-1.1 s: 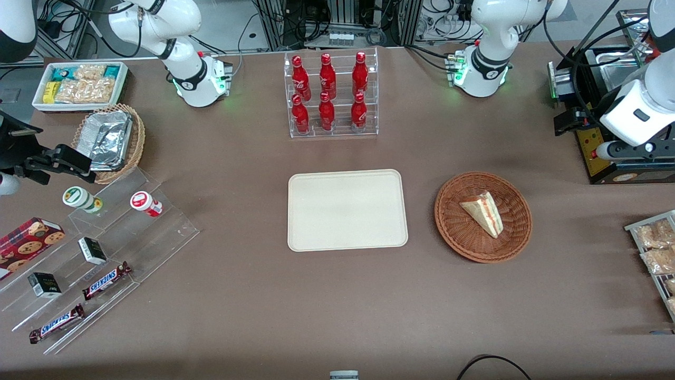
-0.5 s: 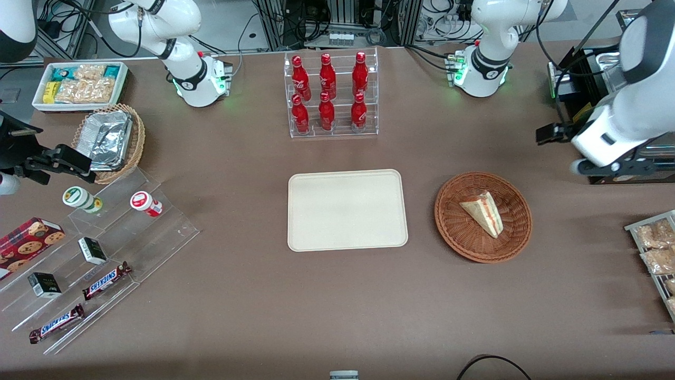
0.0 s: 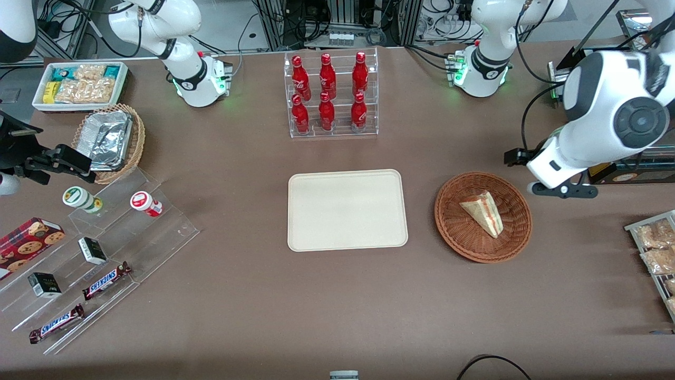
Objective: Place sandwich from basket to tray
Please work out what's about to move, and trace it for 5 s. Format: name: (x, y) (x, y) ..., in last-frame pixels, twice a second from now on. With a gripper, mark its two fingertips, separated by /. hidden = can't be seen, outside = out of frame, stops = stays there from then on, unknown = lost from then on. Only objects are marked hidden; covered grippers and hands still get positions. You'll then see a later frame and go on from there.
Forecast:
triangular sandwich: (483, 213) (483, 213) (483, 213) (483, 213) (483, 214) (484, 216) (485, 214) (478, 205) (451, 201) (407, 203) (365, 206)
gripper: (511, 163)/(548, 165) (492, 182)/(524, 181) (483, 193)/(511, 182) (479, 203)/(499, 183) (474, 211)/(491, 191) (473, 211)/(488, 194) (478, 205)/(483, 199) (481, 189)/(485, 187) (450, 183)/(454, 182) (400, 186)/(404, 185) (360, 190)/(363, 189)

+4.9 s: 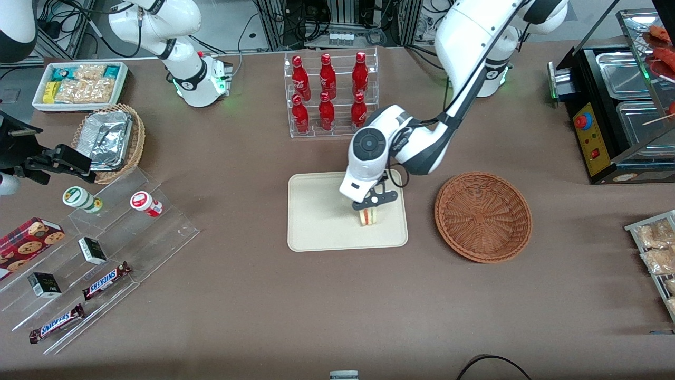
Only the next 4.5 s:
gripper: (363, 189)/(366, 188) (352, 191)/(356, 190) (346, 195)/(355, 192) (342, 195)/(369, 187) (362, 184)/(392, 175) (404, 187)/(437, 177) (451, 181)/(486, 173) (495, 150)/(534, 147) (544, 131)/(587, 132) (578, 130)/(623, 130)

